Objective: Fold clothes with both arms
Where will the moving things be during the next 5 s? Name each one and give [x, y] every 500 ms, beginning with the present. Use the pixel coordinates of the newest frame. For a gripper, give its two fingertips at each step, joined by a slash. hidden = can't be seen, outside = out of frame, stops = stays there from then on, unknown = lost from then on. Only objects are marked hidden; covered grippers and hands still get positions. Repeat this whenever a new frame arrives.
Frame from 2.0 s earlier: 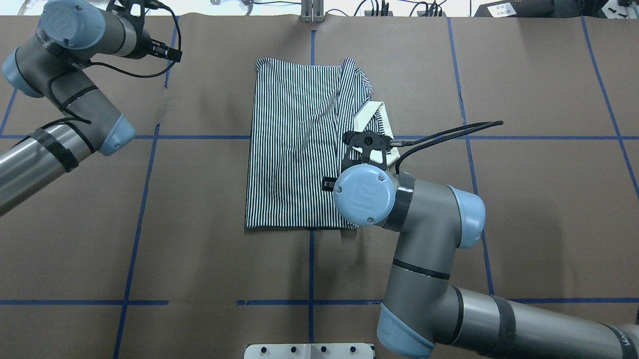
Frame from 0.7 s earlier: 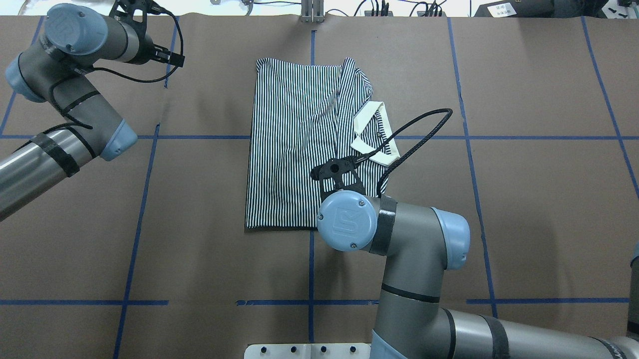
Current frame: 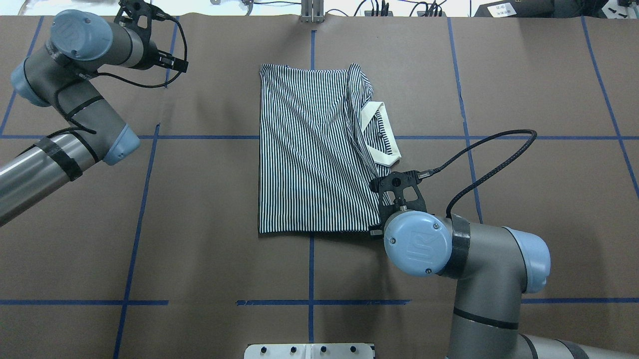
robot's left gripper: [152, 54]/[184, 66] [152, 55]/[184, 67] [153, 57]/[186, 68] [152, 61]/[184, 72] [151, 63]/[183, 73] [150, 64]/[182, 74] [149, 65]/[181, 75] [149, 65]/[181, 75] [149, 65]/[181, 75] [149, 65]/[182, 75] [167, 75]/[199, 82]
robot's right gripper: [397, 223]/[397, 223] [381, 223]/[407, 219] [357, 163]/[396, 160] [349, 140]/[364, 138] [344, 143]/[351, 142] [348, 145]/[356, 143] [353, 144]/[354, 144] [358, 132]/[358, 132] [385, 131]/[385, 131] [383, 134]/[399, 130] [374, 127]/[410, 122]

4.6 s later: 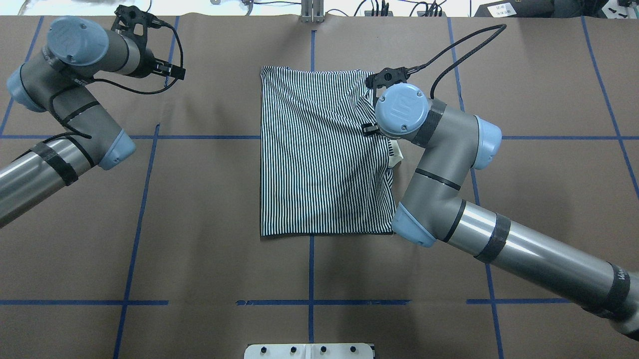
robot's left gripper: [150, 65]/[182, 75] [179, 85]/[210, 90] [221, 155]/[252, 152] [246, 212]/[272, 203] [256, 230]/[274, 223] [256, 230]/[274, 223] [260, 230]/[278, 223] [266, 229]/[280, 223] [275, 225]/[276, 225] stops
robot's right gripper: [380, 131]/[402, 126] [380, 131]/[416, 128] [402, 161]/[436, 172] [406, 174]/[435, 193] [407, 174]/[436, 194] [408, 175]/[437, 194] [409, 175]/[437, 194] [409, 175]/[437, 195] [406, 177]/[434, 197] [368, 190]/[395, 210] [355, 197]/[383, 216]

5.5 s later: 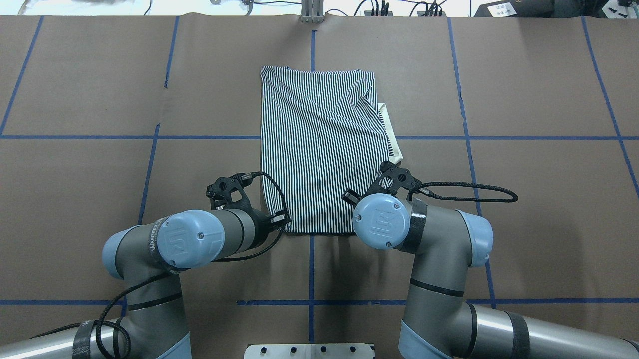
black and white striped shirt: [326, 155] [326, 155] [326, 155] [326, 155] [325, 155] [324, 167] [323, 175] stops
robot's left gripper: [279, 223]/[280, 223] [280, 222]/[280, 222] [280, 222]/[281, 221] [280, 222]/[281, 221] [281, 221]/[281, 221] [274, 221]/[275, 221] [251, 230]/[252, 230] [255, 171]/[256, 171] [258, 139]/[258, 139] [263, 137]/[264, 137] [258, 137]/[265, 136]
robot's right gripper: [357, 201]/[384, 220] [359, 203]/[385, 221] [359, 205]/[384, 222] [363, 207]/[378, 218] [366, 210]/[367, 211] [366, 208]/[367, 209] [379, 226]/[380, 227] [366, 195]/[368, 196] [355, 155]/[356, 156] [354, 147]/[355, 148] [348, 143]/[362, 151]

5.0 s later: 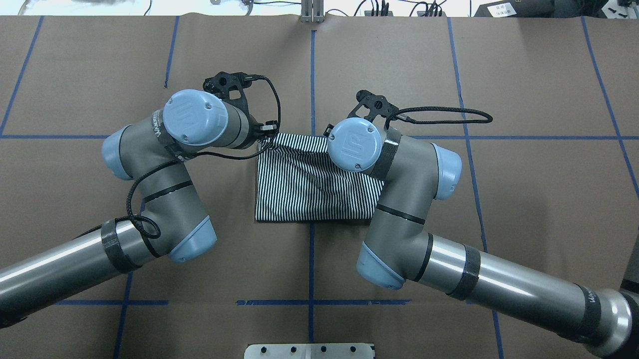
black and white striped shirt: [321, 178] [321, 178] [322, 177] [323, 173] [324, 171] [324, 171] [324, 171] [320, 167] stops
robot's left gripper: [256, 135]/[265, 134] [215, 113]/[251, 115] [209, 112]/[244, 115] [208, 114]/[243, 116] [209, 117]/[245, 118] [240, 139]/[275, 138] [257, 147]/[291, 146] [238, 125]/[271, 126] [216, 94]/[251, 97] [171, 77]/[210, 87] [8, 42]/[53, 66]
robot's right gripper: [347, 142]/[362, 151] [322, 147]/[356, 162] [318, 171]/[354, 179] [341, 143]/[374, 148] [370, 95]/[404, 99] [369, 84]/[404, 88] [374, 87]/[409, 91] [375, 89]/[411, 93] [377, 91]/[412, 95] [422, 100]/[461, 101] [589, 102]/[634, 94]

